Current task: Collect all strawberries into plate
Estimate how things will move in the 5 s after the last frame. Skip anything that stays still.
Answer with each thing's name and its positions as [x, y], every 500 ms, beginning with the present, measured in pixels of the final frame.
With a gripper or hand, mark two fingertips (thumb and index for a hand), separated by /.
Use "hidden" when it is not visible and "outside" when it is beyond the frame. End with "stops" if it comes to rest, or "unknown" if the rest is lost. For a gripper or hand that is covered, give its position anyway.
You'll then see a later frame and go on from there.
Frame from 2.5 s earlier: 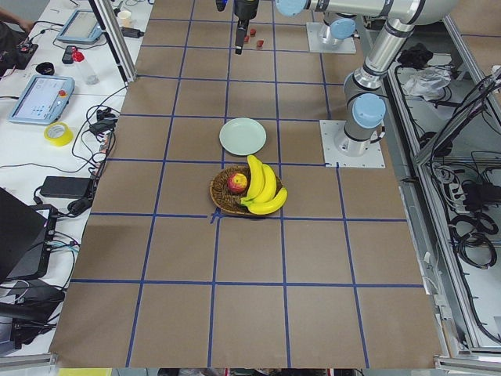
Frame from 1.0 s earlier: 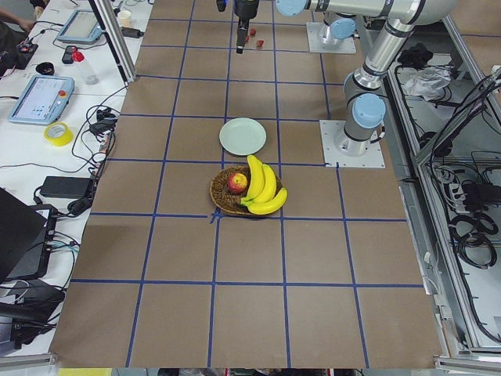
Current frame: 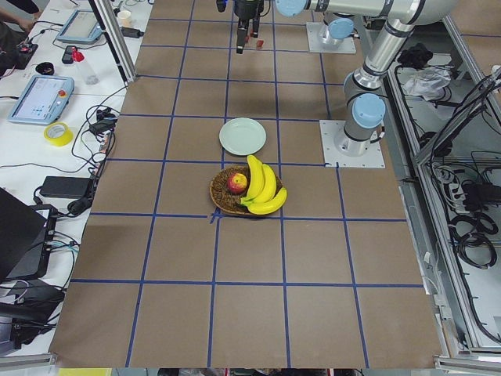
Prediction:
red strawberry: [260, 43] [260, 43] [259, 43] [257, 43] [256, 43] [253, 56] [249, 76] [245, 85] stops
robot's right gripper: [257, 38]/[259, 28] [260, 45]/[262, 36] [263, 49]/[264, 43] [263, 48]/[263, 45] [259, 46]/[260, 43] [256, 55]/[257, 52] [252, 78]/[253, 76] [249, 91]/[251, 88] [249, 91]/[252, 83] [239, 70]/[242, 61] [242, 52]/[242, 42]

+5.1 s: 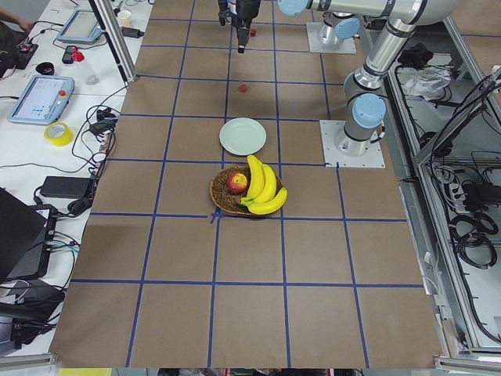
red strawberry: [243, 89] [243, 89] [243, 89] [243, 89] [243, 89] [243, 89] [243, 89] [241, 91] [237, 95] [234, 99] [236, 115]
robot's left gripper: [241, 54]/[243, 39] [237, 58]/[238, 42] [230, 61]/[230, 46] [227, 70]/[227, 56] [230, 83]/[229, 69] [234, 87]/[232, 75] [240, 92]/[238, 81] [244, 94]/[243, 87] [243, 93]/[243, 89] [235, 104]/[235, 99] [239, 129]/[240, 124]
robot's right gripper: [243, 51]/[242, 41] [249, 43]/[245, 34] [252, 43]/[247, 35] [250, 44]/[245, 36] [250, 44]/[247, 39] [248, 42]/[246, 39] [247, 48]/[247, 44] [249, 54]/[250, 50] [250, 56]/[251, 53] [253, 68]/[255, 64] [251, 88]/[254, 85]

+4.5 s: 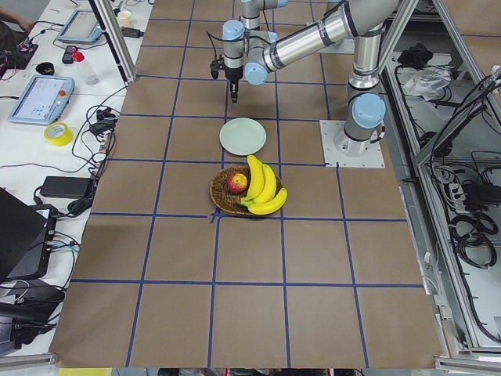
red strawberry: [234, 99] [236, 116] [238, 128] stops
red strawberry: hidden hidden hidden hidden [249, 94] [249, 94] [249, 94] [248, 94] [247, 93] [238, 105] [236, 123]
robot's left gripper: [235, 105]/[235, 100] [239, 130]/[240, 125] [239, 135]/[241, 126] [231, 130]/[233, 115] [232, 114]/[232, 100] [243, 98]/[237, 86] [250, 98]/[243, 87] [250, 98]/[246, 91] [247, 96]/[245, 92] [235, 106]/[234, 101] [229, 130]/[231, 124]
robot's right gripper: [253, 69]/[255, 65] [251, 89]/[254, 86] [251, 95]/[254, 92] [245, 80]/[249, 70] [248, 55]/[250, 44] [254, 42]/[253, 32] [257, 35]/[255, 26] [257, 38]/[256, 32] [254, 36]/[254, 33] [251, 47]/[251, 44] [253, 73]/[254, 70]

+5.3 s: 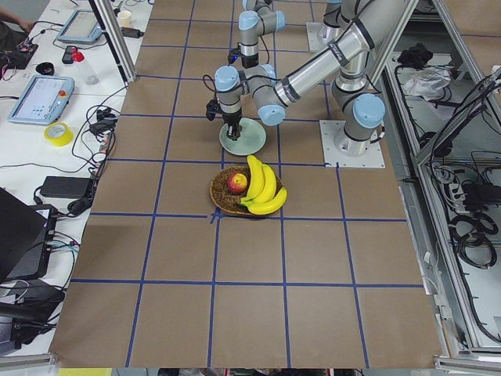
red strawberry: [234, 136] [255, 136] [257, 139] stops
red strawberry: hidden hidden [250, 94] [250, 94] [250, 94] [250, 94] [249, 94] [247, 92] [243, 99] [236, 121] [242, 135]
person's hand: [33, 24]/[29, 32] [33, 24]/[29, 32] [33, 24]/[29, 32] [33, 24]/[29, 32] [33, 24]/[29, 32] [33, 24]/[29, 32] [33, 24]/[29, 32] [33, 24]/[29, 32] [34, 22]/[32, 29] [37, 15]/[37, 21] [41, 6]/[46, 6]
robot's left gripper: [234, 139]/[236, 133] [233, 143]/[236, 132] [225, 136]/[230, 120] [230, 110]/[233, 96] [242, 96]/[241, 84] [248, 99]/[246, 88] [250, 99]/[249, 92] [248, 96]/[247, 92] [236, 102]/[237, 97] [232, 127]/[234, 122] [238, 135]/[240, 129]
robot's right gripper: [251, 90]/[253, 86] [250, 96]/[254, 90] [241, 68]/[246, 58] [242, 22]/[245, 11] outside outside outside outside outside stops

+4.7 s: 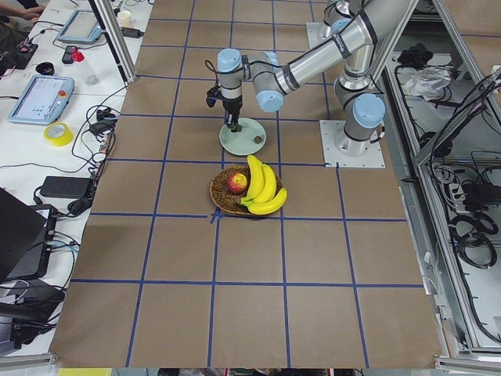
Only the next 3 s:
red strawberry: [233, 128] [244, 134] [249, 132] [254, 129] stops
person's hand: [38, 13]/[39, 18] [42, 6]/[48, 6] [46, 5]/[53, 7] [49, 3]/[58, 8] stops
robot's left gripper: [235, 133]/[237, 128] [238, 135]/[241, 125] [233, 119]/[238, 102] [234, 72]/[237, 56] [238, 52]/[241, 37] [235, 52]/[237, 37] [236, 56]/[236, 41]

